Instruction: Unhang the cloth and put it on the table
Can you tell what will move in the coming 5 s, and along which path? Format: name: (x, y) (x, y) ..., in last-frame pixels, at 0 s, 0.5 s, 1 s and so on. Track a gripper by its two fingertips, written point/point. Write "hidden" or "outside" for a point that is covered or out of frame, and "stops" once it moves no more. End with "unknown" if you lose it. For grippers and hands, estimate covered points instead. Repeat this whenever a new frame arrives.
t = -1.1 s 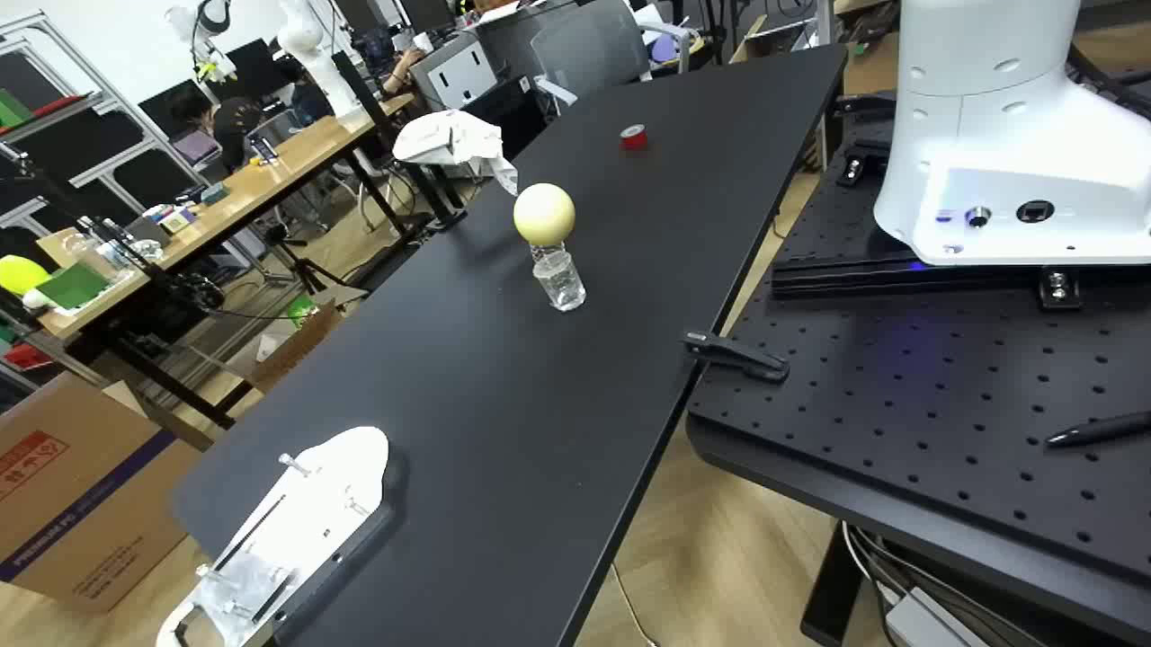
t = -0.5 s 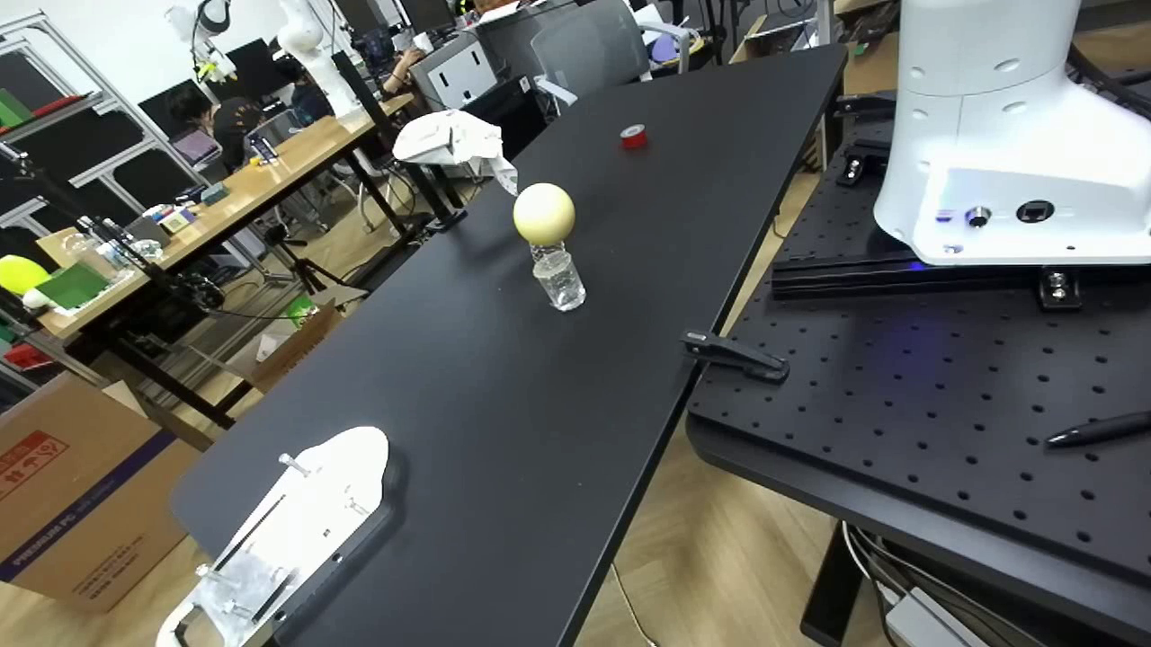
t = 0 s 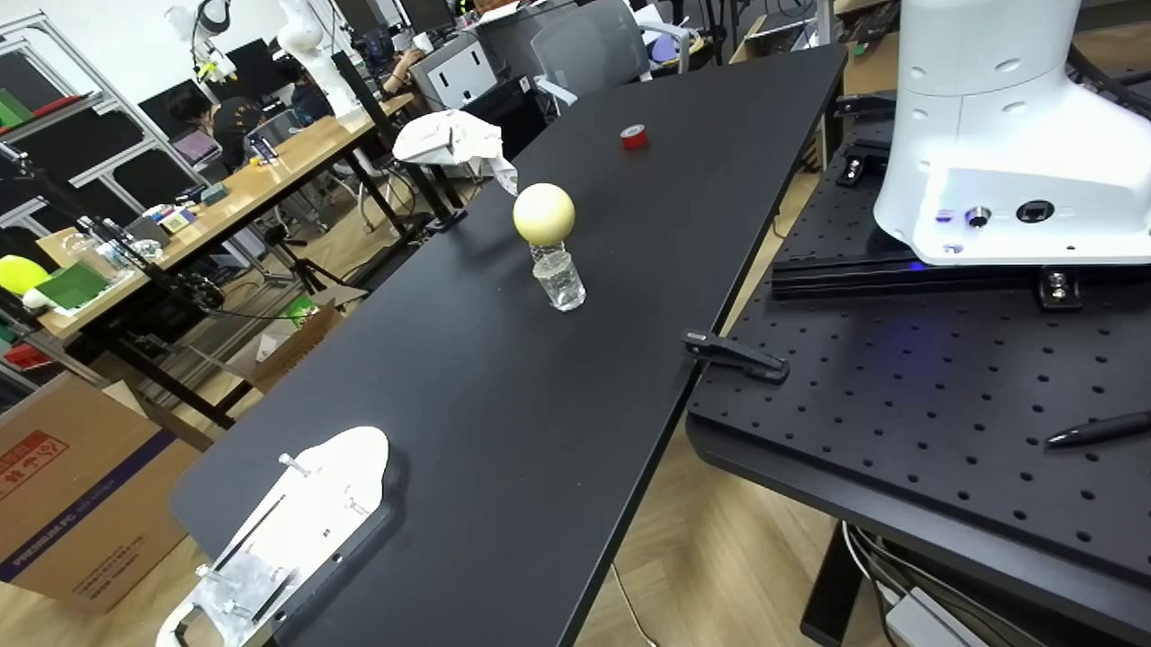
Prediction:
black robot gripper: outside outside outside outside (461, 70)/(489, 38) (439, 106)/(466, 74) (433, 128)/(460, 97) (437, 134)/(445, 124) (437, 128)/(443, 123) (428, 119)/(445, 100) (429, 121)/(447, 101)

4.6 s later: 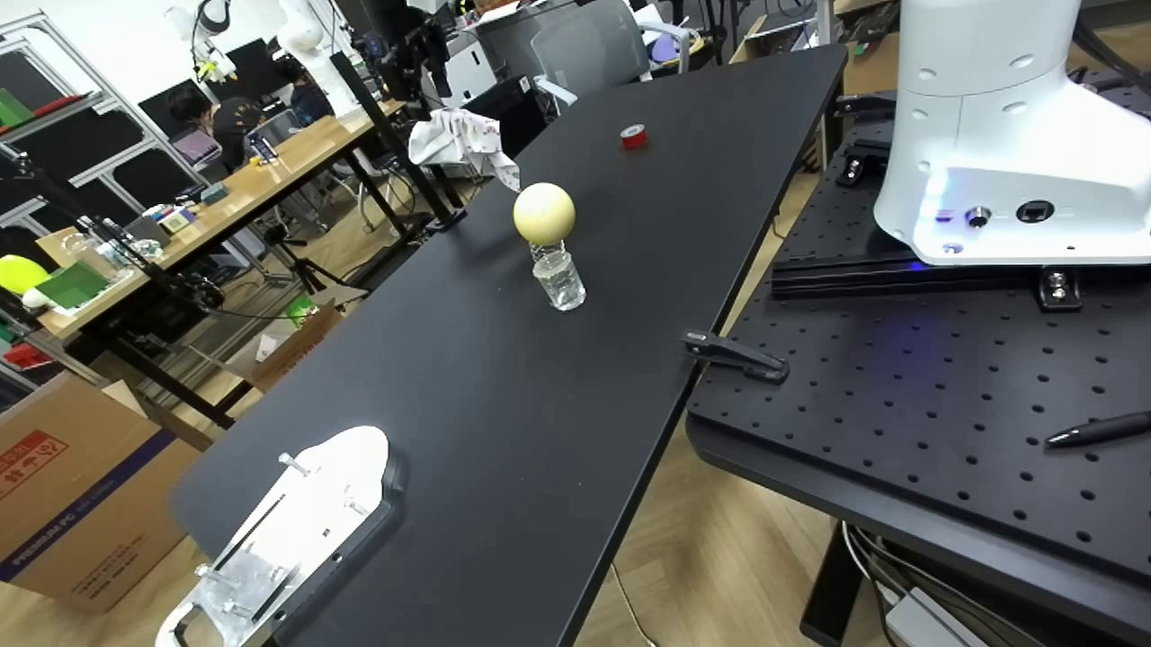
white cloth: (462, 142) (462, 142) (462, 142) (464, 138) (460, 104) (513, 62) (549, 88) (566, 124) (586, 157) (597, 174) (597, 174)
black robot gripper: (426, 117)/(446, 95) (429, 122)/(447, 102) (432, 125)/(447, 109) (437, 116)/(443, 112) (439, 74)/(444, 70) (493, 30)/(498, 27) (533, 57)/(539, 53) (552, 96)/(557, 92) (561, 121)/(574, 113) (556, 122)/(586, 101) (552, 115)/(593, 84)

